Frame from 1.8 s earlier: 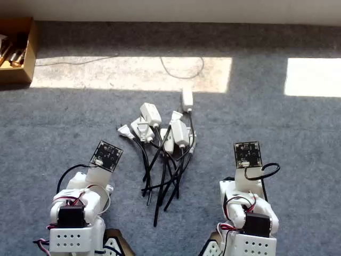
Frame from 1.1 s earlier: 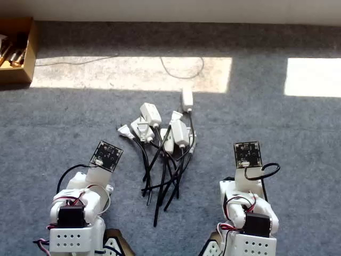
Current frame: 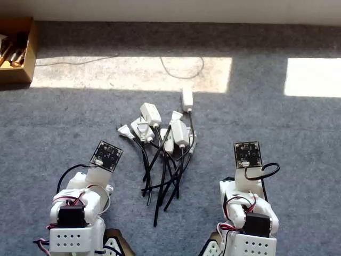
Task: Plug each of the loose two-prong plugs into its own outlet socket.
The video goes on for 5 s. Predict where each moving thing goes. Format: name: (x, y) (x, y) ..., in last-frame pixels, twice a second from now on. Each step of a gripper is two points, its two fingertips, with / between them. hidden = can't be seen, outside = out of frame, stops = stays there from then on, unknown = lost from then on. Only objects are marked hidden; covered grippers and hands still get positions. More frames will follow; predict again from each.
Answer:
white multi-outlet socket with black cord: (151, 115) (151, 115) (151, 115) (151, 115) (151, 115) (151, 115) (152, 115) (151, 114) (151, 110) (148, 105) (143, 99)
white outlet socket with black cord: (142, 130) (142, 130) (142, 130) (142, 130) (142, 130) (142, 130) (141, 131) (138, 132) (137, 128) (129, 122) (114, 116)
white two-prong plug with black cord: (143, 129) (143, 129) (143, 129) (143, 129) (143, 129) (143, 129) (150, 133) (146, 135) (140, 130) (132, 123) (119, 116)
left gripper: (90, 184)/(93, 185) (90, 184)/(93, 185) (92, 170)/(95, 171) (95, 140)/(98, 141) (103, 124)/(111, 128) (116, 119)/(129, 125) (128, 119)/(149, 129) (129, 125)/(156, 137) (130, 123)/(156, 135) (122, 117)/(150, 127) (108, 111)/(138, 118)
right gripper: (230, 178)/(234, 178) (224, 178)/(228, 177) (224, 154)/(228, 154) (235, 151)/(239, 151) (227, 153)/(231, 153) (222, 161)/(226, 160) (220, 167)/(224, 167) (218, 168)/(223, 167) stops

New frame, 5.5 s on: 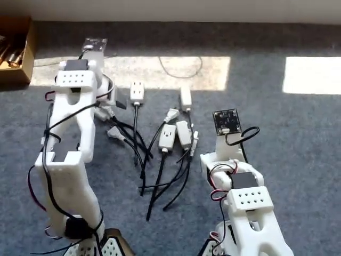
white multi-outlet socket with black cord: (137, 93) (137, 93) (136, 85) (110, 50) (96, 143) (91, 192) (104, 199) (100, 193) stops
white two-prong plug with black cord: (115, 133) (115, 133) hidden (99, 142) (99, 142) (99, 142) (100, 140) (100, 139) (100, 139) (100, 139) hidden
left gripper: (94, 105)/(126, 109) (115, 93)/(143, 98) (126, 89)/(144, 97) (96, 61)/(110, 73) (76, 148)/(82, 162) (76, 191)/(84, 205) (91, 194)/(96, 211) (73, 186)/(83, 203) (80, 162)/(97, 171) (87, 146)/(107, 154) (93, 142)/(106, 150)
right gripper: (216, 170)/(221, 169) (216, 170)/(221, 169) (216, 170)/(221, 169) (216, 170)/(221, 169) (216, 170)/(221, 169) (216, 170)/(221, 169) (216, 171)/(221, 170) (216, 171)/(221, 170) (216, 171)/(221, 170) (215, 172)/(220, 171) (238, 171)/(242, 171)

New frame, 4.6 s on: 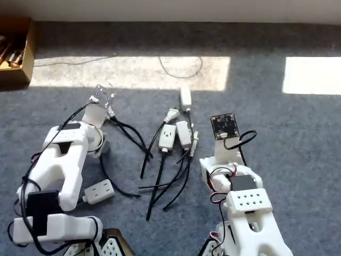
white two-prong plug with black cord: (100, 139) hidden hidden hidden hidden (206, 171) hidden hidden hidden hidden hidden
left gripper: (88, 143)/(108, 151) (94, 142)/(106, 150) (141, 148)/(148, 157) (171, 151)/(177, 161) (132, 141)/(152, 150) (93, 132)/(126, 140) (90, 134)/(123, 138) (87, 136)/(120, 137) (85, 138)/(117, 135) stops
right gripper: (215, 172)/(220, 171) (244, 170)/(248, 171) (256, 181)/(260, 182) (263, 187)/(268, 189) (245, 181)/(255, 181) (226, 174)/(242, 173) (216, 176)/(230, 172) (206, 177)/(218, 170) (199, 179)/(208, 168) (199, 179)/(207, 169) (193, 182)/(200, 173)

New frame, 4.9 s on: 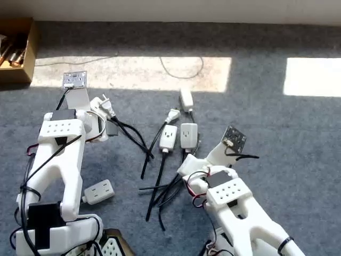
white outlet socket with black cord: (189, 137) (192, 137) hidden hidden hidden (181, 152) (181, 152) hidden hidden hidden (181, 152)
white two-prong plug with black cord: hidden hidden hidden hidden hidden (152, 177) hidden hidden hidden (174, 169) hidden
left gripper: (85, 138)/(117, 135) (85, 138)/(118, 137) (89, 138)/(122, 138) (93, 137)/(128, 139) (95, 140)/(133, 144) (104, 154)/(142, 163) (112, 156)/(150, 168) (100, 151)/(140, 160) (79, 144)/(122, 148) (59, 137)/(104, 137) outside
right gripper: (192, 182)/(199, 173) (196, 182)/(203, 173) (189, 178)/(196, 170) (180, 174)/(187, 165) (166, 174)/(173, 165) (152, 183)/(158, 172) (153, 182)/(158, 172) (157, 180)/(163, 169) (164, 177)/(170, 167) (171, 175)/(177, 165) (162, 180)/(167, 170)

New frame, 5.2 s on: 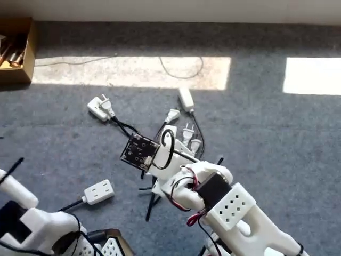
white multi-outlet socket with black cord: (99, 192) (99, 192) (102, 191) (120, 187) (127, 184) stops
white two-prong plug with black cord: hidden (148, 184) (161, 173) (163, 175) (163, 175) (154, 189) hidden (128, 178) hidden hidden (128, 174)
left gripper: outside (50, 173)/(77, 195) (82, 189)/(92, 207) (102, 182)/(108, 201) (95, 177)/(105, 196) (56, 187)/(67, 192) (48, 186)/(60, 189) (49, 189)/(60, 193) stops
right gripper: (157, 183)/(161, 172) (149, 190)/(153, 180) (161, 180)/(167, 170) (162, 181)/(168, 171) (163, 181)/(168, 171) (156, 195)/(159, 184) (145, 177)/(145, 165) (133, 182)/(129, 171) (132, 183)/(127, 173) (132, 182)/(128, 171) (133, 178)/(128, 167)

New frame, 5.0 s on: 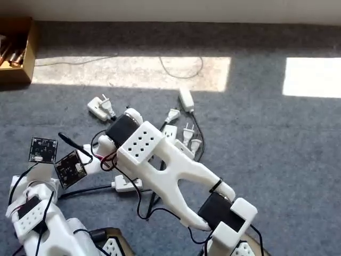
white two-prong plug with black cord: (128, 174) hidden hidden (131, 172) (130, 173) (130, 176) (135, 176) (142, 171) stops
right gripper: (133, 178)/(128, 167) (131, 179)/(126, 168) (133, 177)/(129, 166) (135, 176)/(130, 165) (134, 177)/(130, 166) (134, 179)/(129, 168) (139, 180)/(134, 169) (145, 181)/(139, 167) (145, 187)/(143, 167) (144, 190)/(154, 168) (153, 194)/(165, 171)

